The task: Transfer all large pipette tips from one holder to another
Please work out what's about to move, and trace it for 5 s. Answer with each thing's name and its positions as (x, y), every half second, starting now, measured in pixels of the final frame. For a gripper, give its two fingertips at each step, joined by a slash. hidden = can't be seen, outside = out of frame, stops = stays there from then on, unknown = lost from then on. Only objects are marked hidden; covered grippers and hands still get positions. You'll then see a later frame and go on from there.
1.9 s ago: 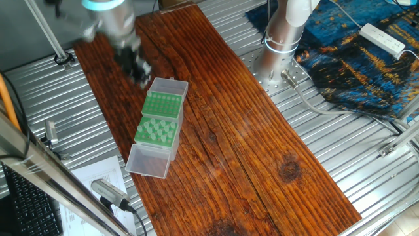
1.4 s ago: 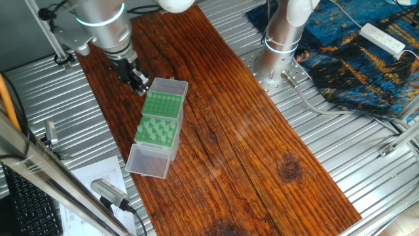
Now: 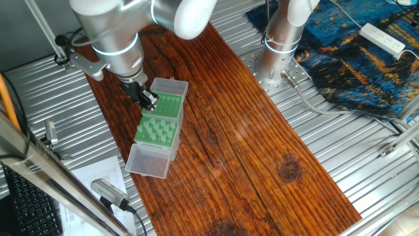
gripper: (148, 110)/(144, 107) (149, 113)/(145, 110) (150, 117)/(146, 114) (153, 117)/(149, 114) (154, 120)/(149, 117) (154, 120)/(149, 117) (154, 120)/(149, 117) (154, 121)/(150, 118) stops

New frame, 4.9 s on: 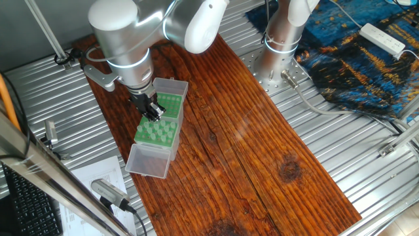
large translucent pipette tip: (155, 128) (155, 128) (155, 128) (155, 128) (155, 127) (155, 125) (155, 121) (154, 119) (152, 116) (148, 112) (142, 106)
gripper: (154, 122)/(151, 120) (153, 121)/(151, 120) (153, 121)/(151, 120) (153, 121)/(151, 120) (152, 120)/(151, 119) (152, 117)/(150, 116) (152, 112)/(150, 111) (151, 109)/(150, 108) (151, 108)/(149, 107) (143, 102)/(141, 101) (136, 95)/(134, 94)

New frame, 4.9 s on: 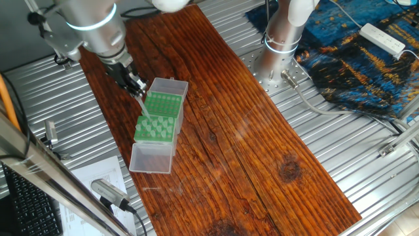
large translucent pipette tip: (143, 106) (139, 104) (140, 97) (143, 88) (144, 81) (145, 78) (148, 79) (151, 80) (153, 81) (154, 82) (154, 85)
gripper: (137, 96)/(135, 95) (133, 93)/(131, 92) (133, 83)/(131, 82) (138, 77)/(136, 76) (140, 68)/(138, 67) (141, 65)/(139, 64) (145, 66)/(143, 65) (147, 69)/(145, 68) stops

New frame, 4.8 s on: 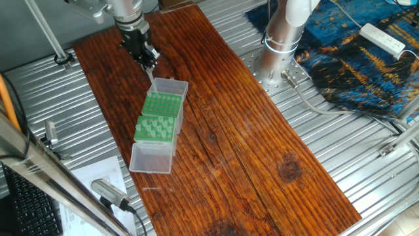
large translucent pipette tip: (153, 82) (156, 90) (159, 98) (161, 102) stops
gripper: (149, 70)/(147, 69) (149, 70)/(147, 69) (149, 71)/(145, 68) (149, 76)/(144, 73) (146, 96)/(141, 93) (147, 103)/(142, 101) (152, 107)/(150, 106) (153, 111)/(148, 108) stops

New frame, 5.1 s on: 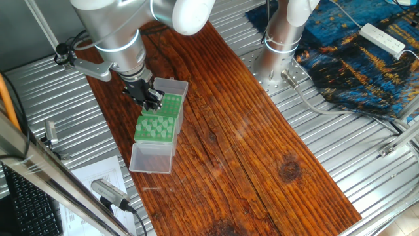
gripper: (154, 111)/(148, 109) (154, 110)/(148, 109) (154, 114)/(148, 113) (154, 115)/(148, 113) (147, 114)/(142, 112) (144, 115)/(139, 113) (141, 119)/(136, 116) (143, 122)/(139, 120) stops

